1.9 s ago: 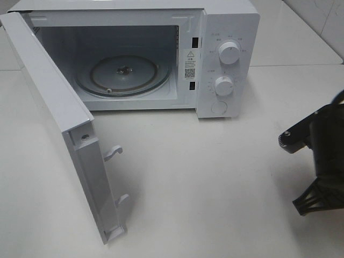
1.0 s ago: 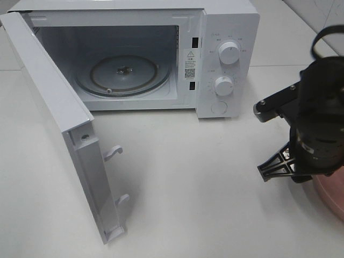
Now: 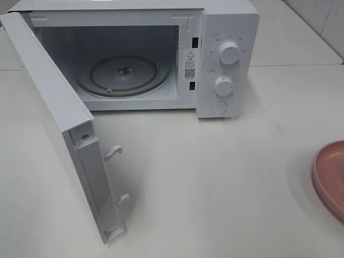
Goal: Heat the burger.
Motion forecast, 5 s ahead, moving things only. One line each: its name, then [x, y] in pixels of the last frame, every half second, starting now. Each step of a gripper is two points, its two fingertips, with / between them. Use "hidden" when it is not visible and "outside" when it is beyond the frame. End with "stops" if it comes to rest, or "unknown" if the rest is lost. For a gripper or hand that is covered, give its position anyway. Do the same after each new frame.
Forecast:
white microwave door: [64, 124] [64, 124] [64, 124] [64, 124] [64, 124] [64, 124] [64, 124] [67, 122] [70, 120] [74, 118] [98, 93]
left gripper: outside outside outside outside outside outside outside outside outside [40, 99]/[27, 76] [72, 94]/[60, 72]

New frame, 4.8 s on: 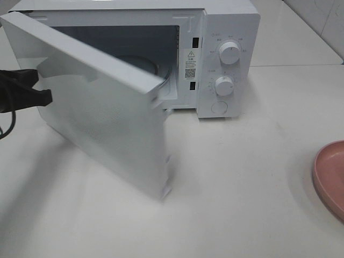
white microwave door: [95, 101] [105, 79] [111, 68] stops
left gripper: [51, 97]/[38, 75] [113, 90]/[103, 64] [171, 84]/[161, 55] [208, 74]/[188, 44] [222, 57]/[192, 29] [214, 62]/[183, 33] [145, 85]/[120, 63] [109, 98]/[86, 78] outside outside outside

